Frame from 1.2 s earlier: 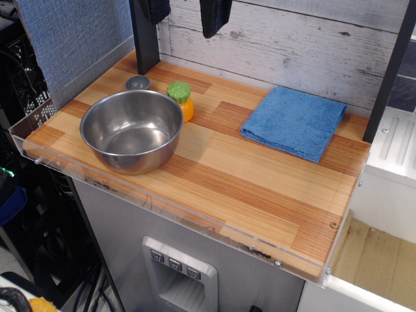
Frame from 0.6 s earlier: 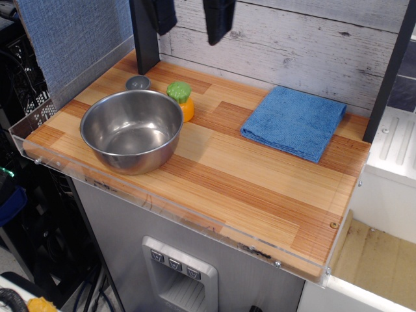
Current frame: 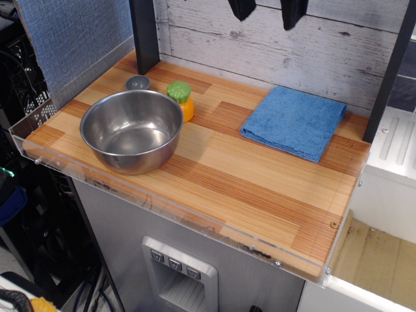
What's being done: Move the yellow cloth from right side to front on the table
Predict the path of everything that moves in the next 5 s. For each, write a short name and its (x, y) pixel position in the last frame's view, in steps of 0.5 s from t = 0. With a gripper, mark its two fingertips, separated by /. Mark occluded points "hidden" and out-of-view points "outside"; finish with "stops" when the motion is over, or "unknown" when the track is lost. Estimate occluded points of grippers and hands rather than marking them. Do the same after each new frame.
blue folded cloth: (294, 122) (294, 122) (294, 122) (294, 122) (294, 122) (290, 127) (274, 154) (257, 181) (248, 198) stops
black robot gripper: (241, 20)/(287, 30) (253, 46)/(299, 59) (260, 66)/(303, 80) (266, 87)/(306, 101) (268, 111)/(306, 127) (265, 126)/(301, 143) (247, 151)/(284, 171) (229, 176)/(267, 198) (233, 164)/(274, 187) (249, 84)/(298, 101) (244, 19)/(299, 30)

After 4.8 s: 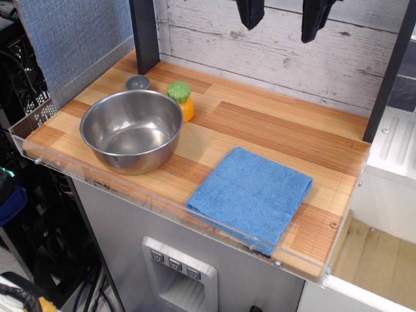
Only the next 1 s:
black robot gripper: (250, 29)/(306, 43) (236, 6)/(289, 16) (225, 1)/(278, 10)

